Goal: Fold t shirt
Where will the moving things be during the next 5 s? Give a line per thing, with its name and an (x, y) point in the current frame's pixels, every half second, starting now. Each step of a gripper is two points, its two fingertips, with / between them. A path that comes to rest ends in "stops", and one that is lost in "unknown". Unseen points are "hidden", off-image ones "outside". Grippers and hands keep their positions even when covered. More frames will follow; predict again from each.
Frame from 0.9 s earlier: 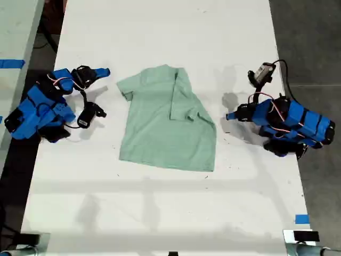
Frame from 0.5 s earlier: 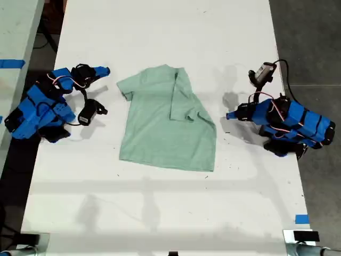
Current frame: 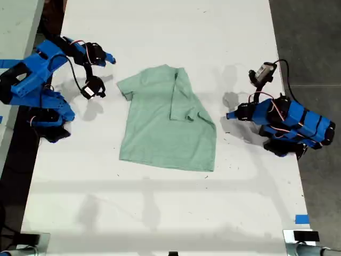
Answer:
robot's left gripper: (110, 57)/(115, 56) (124, 69)/(131, 69) (127, 78)/(127, 78) (144, 66)/(144, 66) (171, 99)/(171, 99) (165, 81)/(169, 82) (117, 56)/(117, 56) (111, 75)/(112, 75) stops

